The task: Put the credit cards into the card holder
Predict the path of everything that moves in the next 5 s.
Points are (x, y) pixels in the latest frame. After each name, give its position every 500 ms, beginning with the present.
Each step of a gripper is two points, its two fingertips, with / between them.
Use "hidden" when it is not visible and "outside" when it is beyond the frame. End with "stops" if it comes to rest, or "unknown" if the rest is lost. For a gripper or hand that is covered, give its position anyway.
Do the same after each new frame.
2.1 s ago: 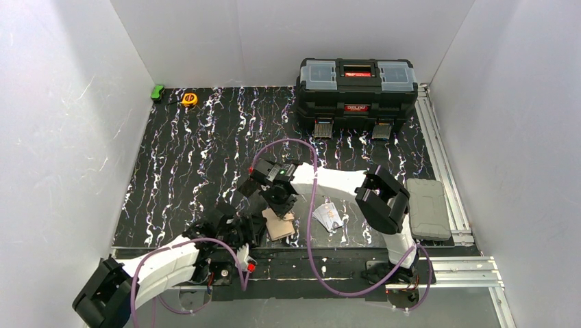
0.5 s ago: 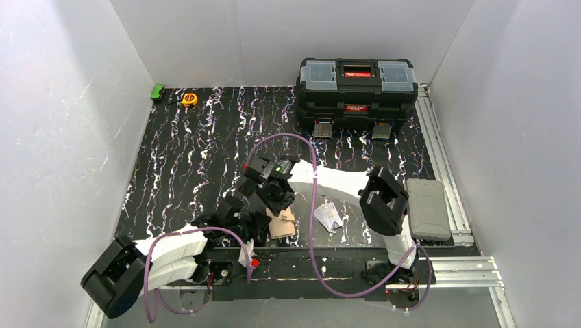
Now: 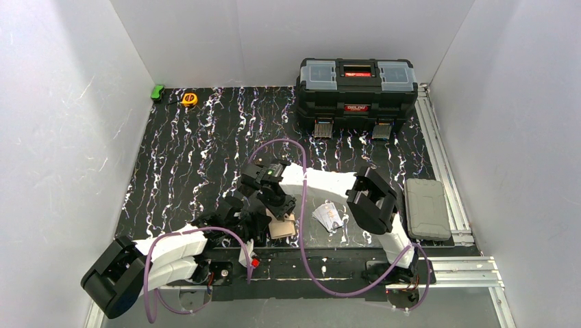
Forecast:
left gripper: (270, 218)/(268, 233) (270, 218)/(268, 233) (270, 218)/(268, 233) (270, 218)/(268, 233) (270, 218)/(268, 233) (270, 218)/(268, 233) (270, 218)/(268, 233) (270, 218)/(268, 233) (266, 216)/(266, 233) (253, 216)/(252, 230) (240, 206)/(237, 219)

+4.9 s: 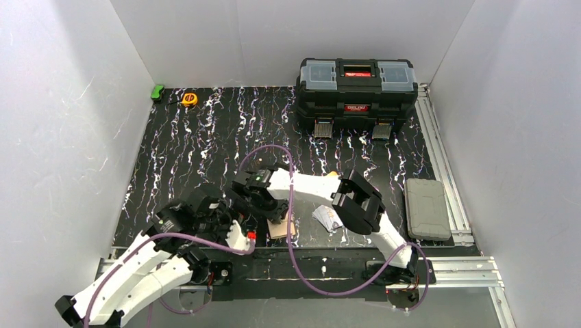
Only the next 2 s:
left gripper: (242, 214)/(241, 225) (228, 177)/(222, 195) (215, 144)/(205, 168) (221, 164)/(215, 183) (223, 175)/(221, 191)
right gripper: (276, 223)/(283, 218) (294, 194)/(306, 191) (313, 167)/(330, 166) (363, 171)/(379, 174) (389, 173)/(406, 178)

